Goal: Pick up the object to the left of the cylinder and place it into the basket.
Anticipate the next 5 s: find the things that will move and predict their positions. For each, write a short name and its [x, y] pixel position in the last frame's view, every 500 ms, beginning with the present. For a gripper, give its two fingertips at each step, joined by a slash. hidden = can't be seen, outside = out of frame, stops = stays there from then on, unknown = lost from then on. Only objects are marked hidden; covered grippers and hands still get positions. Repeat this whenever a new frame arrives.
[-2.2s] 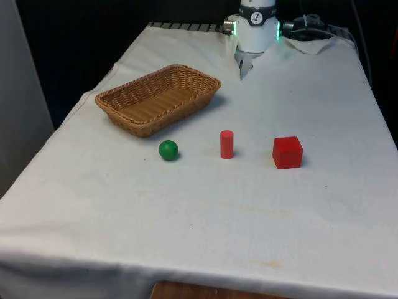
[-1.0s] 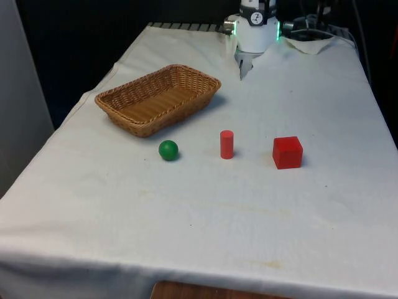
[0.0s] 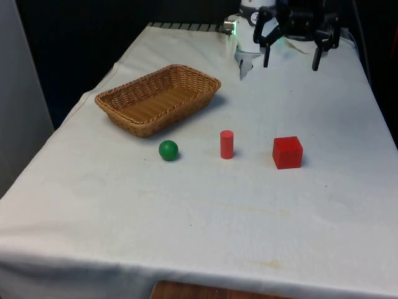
red cube: [288, 153] [288, 153] [288, 153] [288, 153] [288, 153] [288, 153] [286, 153] [285, 148] [285, 138] [285, 126] [276, 110]
black robot gripper: [265, 67]/[315, 70] [270, 85]/[318, 88] [270, 106]/[316, 109] [269, 126]/[314, 129] [269, 141]/[312, 143] [266, 149]/[307, 151] [269, 153]/[300, 153] [271, 150]/[298, 148] [271, 140]/[298, 139] [271, 128]/[298, 128] [261, 112]/[290, 113]

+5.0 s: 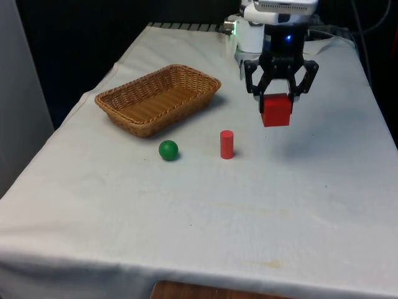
red cube: [276, 110] [267, 96] [257, 82] [244, 70] [230, 62] [217, 59] [203, 57] [189, 57] [178, 59] [169, 66] [162, 77]
black robot gripper: [261, 112]/[290, 113] [251, 98]/[281, 99] [241, 85]/[271, 85] [229, 73]/[259, 73] [216, 65]/[244, 64] [203, 62]/[231, 60] [190, 60]/[216, 60] [177, 59]/[202, 60] [165, 61]/[190, 62] [157, 68]/[181, 69] [150, 78]/[173, 79]

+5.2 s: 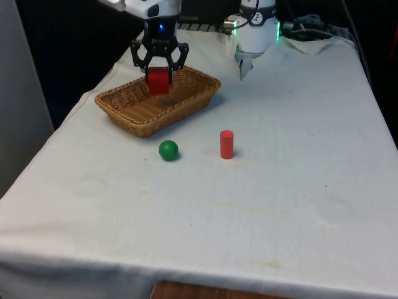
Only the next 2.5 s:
red cube: [159, 81] [158, 86] [158, 92] [158, 97] stops
black robot gripper: [147, 82]/[170, 83] [145, 86]/[172, 87] [142, 90]/[174, 91] [139, 93]/[176, 95] [137, 88]/[175, 89] [136, 84]/[175, 85]

